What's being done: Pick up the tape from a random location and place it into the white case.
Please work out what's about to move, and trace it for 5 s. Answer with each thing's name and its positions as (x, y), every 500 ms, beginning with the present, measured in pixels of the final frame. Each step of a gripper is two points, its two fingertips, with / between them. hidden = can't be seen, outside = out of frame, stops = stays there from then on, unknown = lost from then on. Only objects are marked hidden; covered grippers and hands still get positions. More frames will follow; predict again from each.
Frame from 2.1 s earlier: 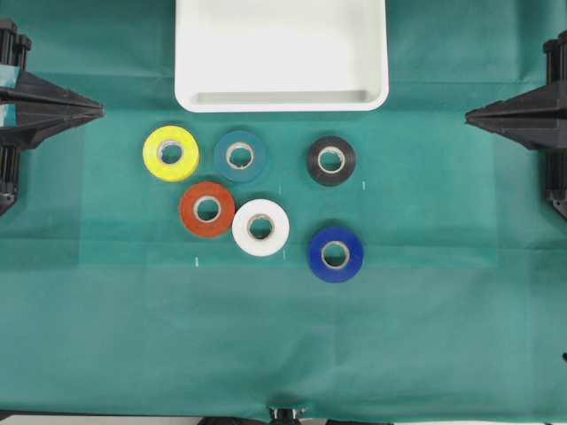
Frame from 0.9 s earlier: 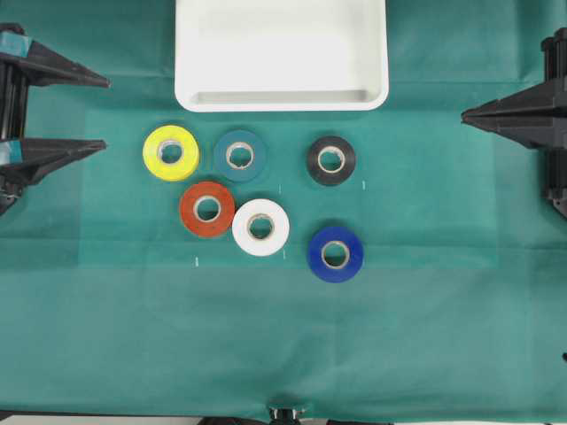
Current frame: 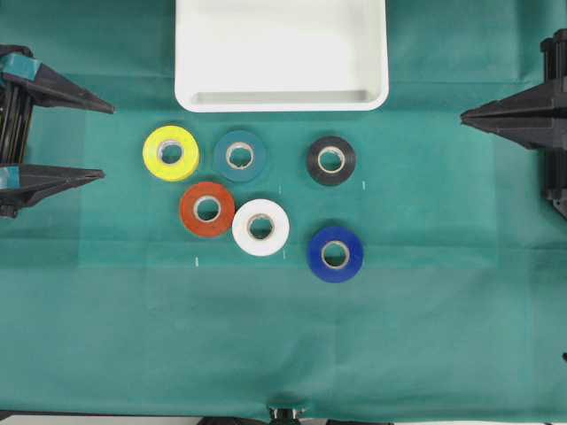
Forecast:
left gripper: (115, 110)/(105, 174) (120, 112)/(111, 176) (184, 116)/(176, 182) (283, 123)/(277, 190) (360, 128)/(355, 195) (391, 128)/(384, 197) (390, 135)/(384, 204) (369, 144)/(364, 213) (349, 146)/(345, 213) (348, 148)/(345, 215) (344, 160)/(340, 224)

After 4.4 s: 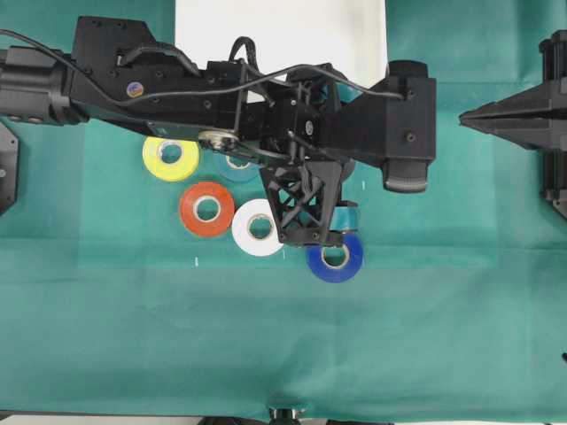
left gripper: (349, 146)/(346, 213) (345, 158)/(341, 222) (341, 169)/(337, 231) (341, 185)/(337, 244) (336, 200)/(331, 254) (335, 208)/(330, 254) (335, 216)/(331, 248) (335, 219)/(331, 244) (334, 222)/(331, 241) (332, 223)/(330, 238) (329, 221)/(327, 237)

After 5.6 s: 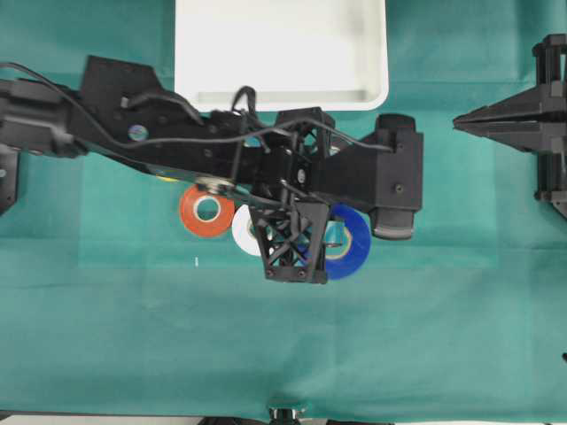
blue tape roll: (333, 242) (332, 238) (332, 238) (333, 214) (335, 175) (315, 78) (302, 22) (299, 24) (299, 24) (296, 33) (280, 55)
left gripper: (334, 211)/(331, 229) (333, 205)/(330, 225) (333, 205)/(330, 225) (333, 182)/(331, 201) (332, 143)/(333, 163) (307, 47)/(311, 66) (290, 0)/(297, 10) (287, 0)/(294, 12) (287, 0)/(294, 13) (285, 6)/(291, 23) (270, 31)/(276, 45)

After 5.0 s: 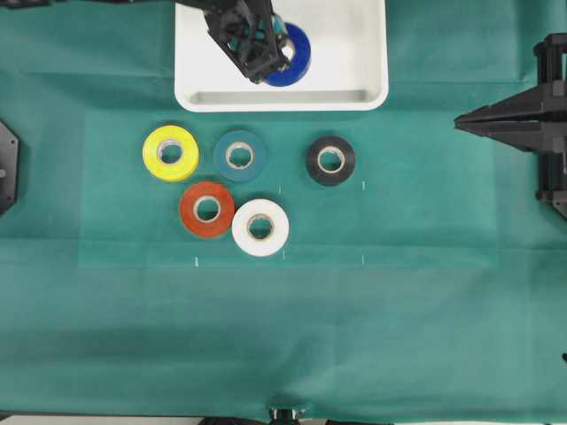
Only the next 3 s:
left gripper: (270, 31)/(276, 45) (263, 29)/(268, 42) (264, 30)/(269, 43) (260, 24)/(271, 48) (256, 17)/(272, 48) (254, 10)/(271, 39) (252, 3)/(270, 30)

